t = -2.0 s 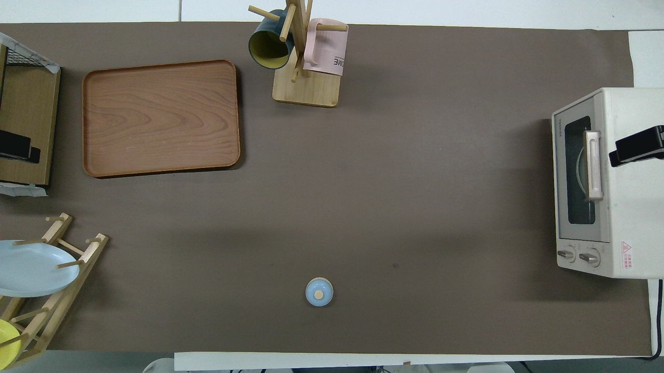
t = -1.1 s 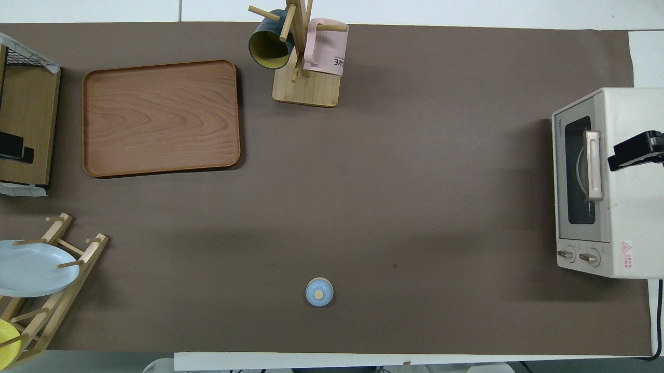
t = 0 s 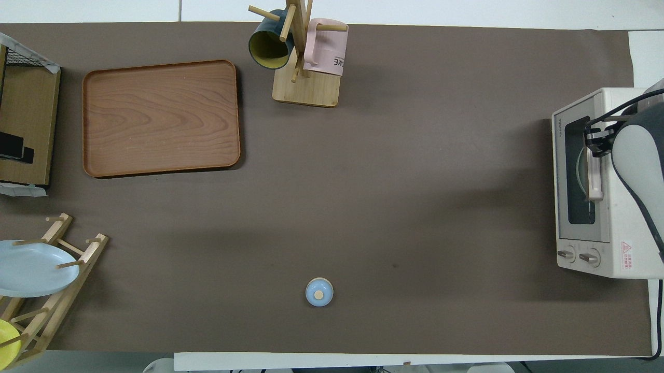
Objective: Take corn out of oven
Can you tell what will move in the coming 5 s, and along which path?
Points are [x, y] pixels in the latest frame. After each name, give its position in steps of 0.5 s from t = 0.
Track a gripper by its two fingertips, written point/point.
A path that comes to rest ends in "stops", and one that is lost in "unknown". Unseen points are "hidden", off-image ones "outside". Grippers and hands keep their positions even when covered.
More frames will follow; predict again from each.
oven door with glass window: [579, 168] [579, 168] [571, 168] [540, 172] [525, 175] stops
light green plate: [599, 177] [599, 177] hidden [588, 177] [583, 177] [577, 176] [571, 175] hidden hidden [360, 172] [337, 178]
yellow corn cob: hidden hidden hidden [594, 176] [586, 176] hidden hidden hidden hidden [363, 173] [341, 178]
robot's right gripper: [598, 152]/[598, 152] [593, 159]/[592, 159] [580, 159]/[580, 159] [503, 156]/[503, 156] [480, 148]/[474, 148] [521, 156]/[497, 152] [545, 165]/[523, 162] [542, 167]/[525, 165] [518, 160]/[517, 160] [362, 155]/[360, 155] [295, 172]/[294, 172]

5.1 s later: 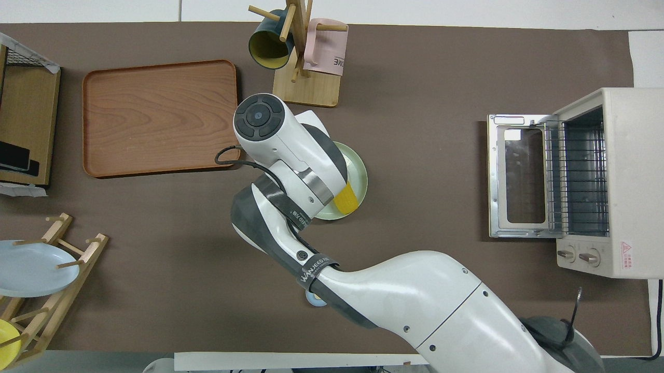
oven door with glass window: [523, 176] [523, 176] [523, 176] [523, 176] [523, 176] [532, 173] [550, 170] [561, 169] [561, 169] hidden [579, 168]
yellow corn cob: [334, 180] [329, 182] [329, 182] [307, 172] [271, 155] [183, 116] [173, 110] stops
robot's left gripper: [27, 165]/outside [163, 180]/[115, 185] [310, 164]/[277, 183] [340, 169]/[316, 185] [283, 151]/[262, 157] [187, 112]/[167, 117] [176, 104]/[145, 108] [88, 107]/[37, 112] [37, 144]/outside [45, 145]/outside [46, 146]/outside
robot's right gripper: [297, 174]/[292, 173] [340, 146]/[314, 140] [448, 149]/[439, 148] [478, 167]/[475, 167] [486, 170]/[483, 170] [500, 166]/[497, 166] [557, 163]/[553, 164] [580, 168]/[574, 170] [532, 166]/[525, 167] [543, 179]/[536, 180] [572, 177]/[561, 179]

